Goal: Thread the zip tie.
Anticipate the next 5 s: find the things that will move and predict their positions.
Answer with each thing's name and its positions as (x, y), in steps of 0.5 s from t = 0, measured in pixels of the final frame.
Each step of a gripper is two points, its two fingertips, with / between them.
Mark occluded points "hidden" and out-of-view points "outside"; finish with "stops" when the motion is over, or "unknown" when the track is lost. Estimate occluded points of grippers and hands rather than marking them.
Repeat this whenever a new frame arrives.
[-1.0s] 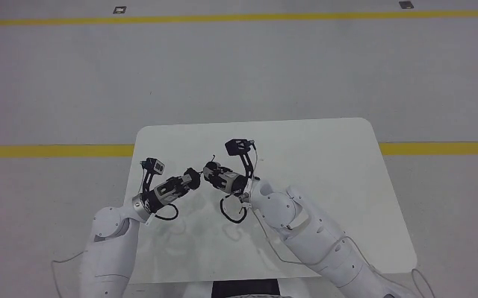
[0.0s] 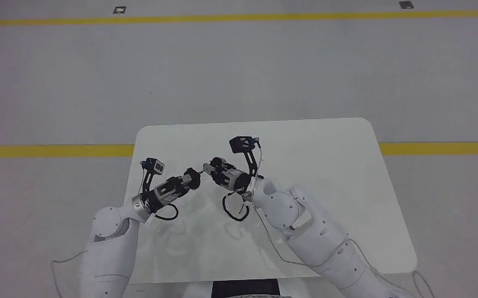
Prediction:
black zip tie: (210, 165) (209, 166) (207, 167) (203, 166) (197, 163) (192, 160) (191, 158) stops
black zip tie: (188, 177) (188, 177) (188, 177) (186, 174) (182, 169) (178, 166) stops
robot's left gripper: (198, 174)/(198, 174) (198, 174)/(198, 174) (198, 174)/(198, 174) (198, 174)/(198, 174) (194, 168)/(193, 168) (188, 166)/(188, 166) (187, 165)/(187, 165) (189, 161)/(189, 161) stops
robot's right gripper: (202, 166)/(211, 165) (208, 166)/(208, 166) (205, 168)/(205, 168) (204, 167)/(218, 164) (214, 173)/(246, 162) (213, 173)/(247, 160) (199, 183)/(234, 154) (193, 189)/(229, 157) (191, 181)/(217, 159) (190, 174)/(202, 164) (191, 168)/(198, 162)

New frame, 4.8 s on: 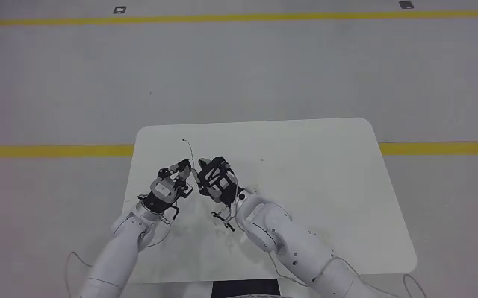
black zip tie: (192, 155) (191, 155) (192, 157) (196, 160) (199, 162) (204, 162) (209, 162) (202, 168) (193, 173) stops
robot's right gripper: (191, 170)/(199, 163) (193, 166)/(196, 163) (199, 165)/(199, 165) (204, 165)/(205, 165) (209, 166)/(209, 165) (213, 166)/(213, 166) (217, 165)/(218, 165) (220, 164)/(222, 163) (225, 168)/(264, 148) (235, 161)/(275, 145) (255, 154)/(291, 143)

